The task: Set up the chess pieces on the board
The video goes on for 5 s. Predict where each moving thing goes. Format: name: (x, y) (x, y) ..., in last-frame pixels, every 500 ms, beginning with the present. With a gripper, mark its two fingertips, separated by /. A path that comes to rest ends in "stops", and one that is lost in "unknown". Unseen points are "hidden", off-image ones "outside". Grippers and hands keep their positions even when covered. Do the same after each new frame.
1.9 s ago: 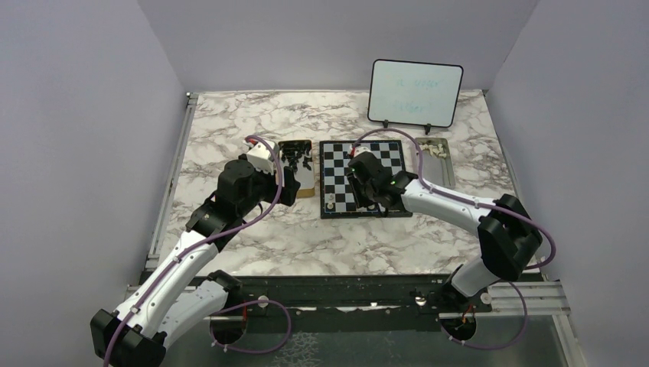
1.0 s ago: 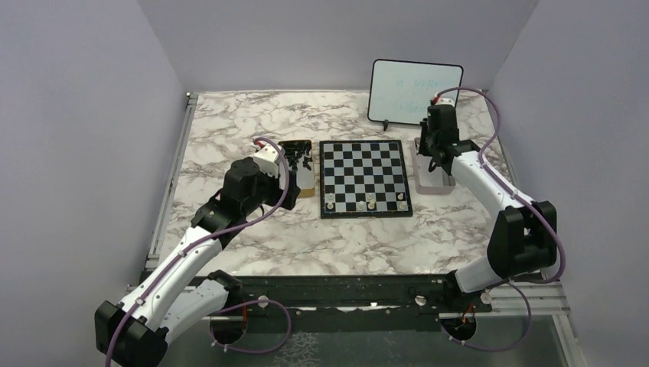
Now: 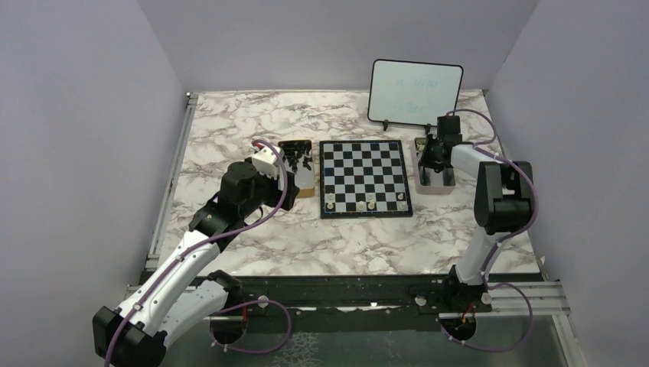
robot's left gripper: (274, 178)/(298, 188) (273, 178)/(298, 188) (273, 178)/(298, 188) (274, 179)/(298, 188) (274, 179)/(298, 188) (274, 179)/(298, 189) (274, 179)/(298, 189) (274, 179)/(298, 189) (282, 180)/(304, 189) (317, 174)/(328, 198) (342, 193)/(338, 218)
robot's right gripper: (419, 164)/(423, 165) (425, 159)/(428, 160) (419, 161)/(423, 163) (419, 166)/(422, 167) (427, 164)/(431, 165) (423, 164)/(430, 163) (424, 165)/(431, 164) (429, 164)/(430, 163) (429, 154)/(430, 153) (384, 165)/(385, 165) (355, 198)/(355, 197)

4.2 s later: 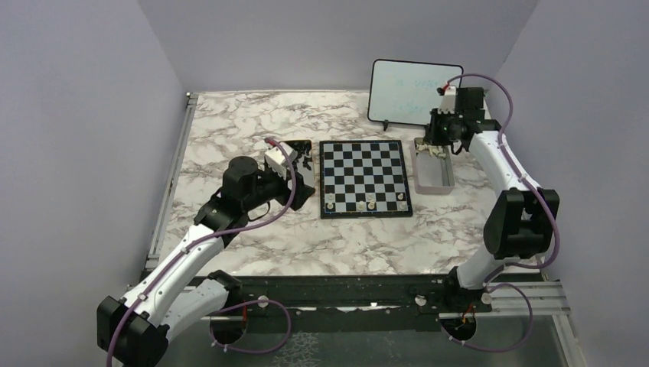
robot's left gripper: (298, 174)/(315, 188) (329, 180)/(333, 209) (346, 198)/(341, 220) (352, 197)/(346, 216) (352, 200)/(349, 209) (351, 199)/(350, 203) (348, 191)/(349, 195) (347, 187)/(348, 190) (344, 179)/(354, 196) (326, 176)/(345, 200) (299, 176)/(321, 199)
robot's right gripper: (424, 140)/(425, 140) (368, 181)/(368, 180) (353, 200)/(353, 200) (351, 202)/(351, 202) (350, 204)/(350, 204) (349, 202)/(350, 202) (348, 193)/(349, 192) (348, 187)/(348, 187) (352, 174)/(353, 173) (384, 168)/(385, 168) (397, 179)/(398, 179)

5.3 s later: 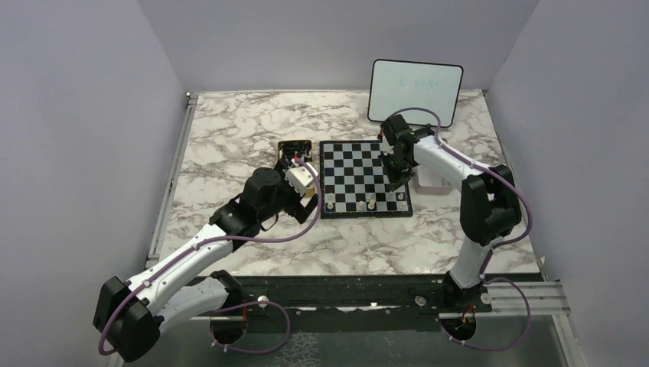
robot's right gripper: (393, 188)/(394, 188) (392, 193)/(393, 192) (390, 193)/(391, 192) (389, 193)/(390, 193) (387, 195)/(390, 195) (387, 182)/(392, 180) (411, 142)/(419, 141) (435, 147)/(439, 147) (428, 146)/(432, 146) (427, 151)/(431, 151) (429, 151)/(430, 151)

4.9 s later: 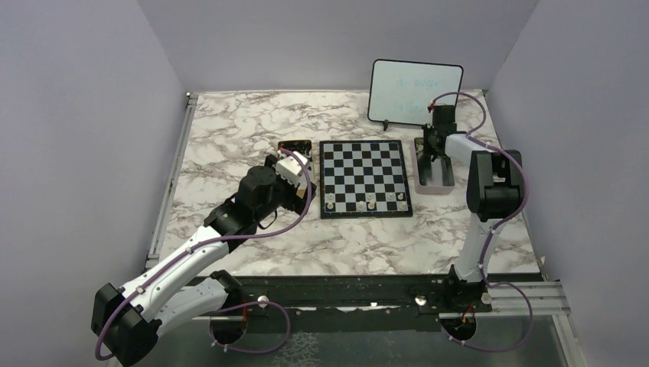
white chess bishop: hidden (427, 151) (421, 149) (372, 165) (335, 190) (331, 200) (329, 205) hidden hidden hidden (351, 181)
robot's left gripper: (289, 174)/(315, 192) (290, 174)/(315, 192) (294, 174)/(316, 195) (325, 182)/(331, 209) (333, 188)/(332, 215) (331, 191)/(330, 209) (333, 193)/(330, 211) (333, 199)/(332, 206) (333, 193)/(334, 199) (337, 190)/(339, 195) (337, 185)/(343, 197)
robot's right gripper: (429, 151)/(430, 151) (432, 151)/(433, 151) (422, 145)/(423, 145) (382, 158)/(383, 158) (338, 192)/(338, 192) (333, 204)/(333, 203) (332, 204)/(333, 204) (332, 207)/(333, 206) (334, 200)/(335, 199) (339, 196)/(341, 195) (345, 187)/(346, 186)

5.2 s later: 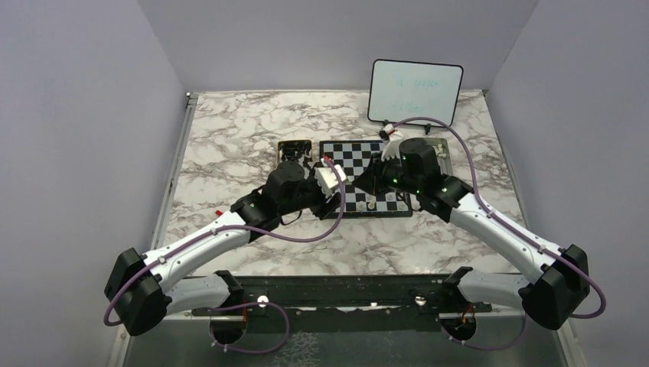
white chess bishop: (351, 181) hidden hidden (385, 204) stops
robot's left gripper: (335, 184)/(345, 201) (320, 174)/(337, 201) (294, 175)/(315, 199) (289, 175)/(310, 200) (289, 174)/(310, 200) (289, 174)/(310, 200) (289, 174)/(310, 200) (289, 174)/(310, 200) (289, 174)/(310, 200) (289, 174)/(310, 199) (277, 168)/(306, 181)
robot's right gripper: (353, 183)/(355, 182) (375, 191)/(377, 190) (386, 205)/(387, 204) (387, 205)/(388, 205) (386, 207)/(388, 206) (385, 205)/(387, 205) (384, 204)/(386, 204) (383, 204)/(385, 203) (381, 203)/(386, 201) (385, 184)/(392, 182) (423, 148)/(429, 148)

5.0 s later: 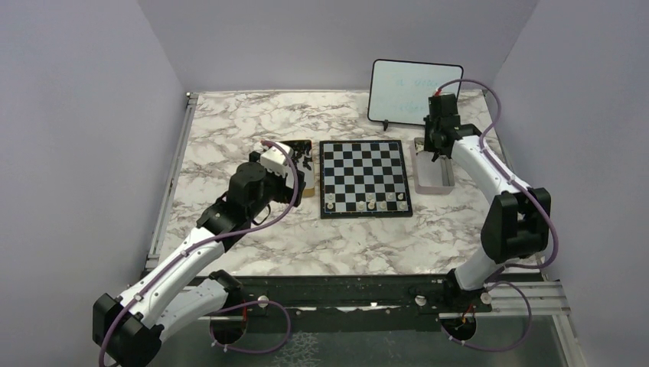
robot's right gripper: (431, 146)/(436, 146) (438, 146)/(442, 145) (438, 150)/(443, 148) (436, 156)/(440, 154) stops

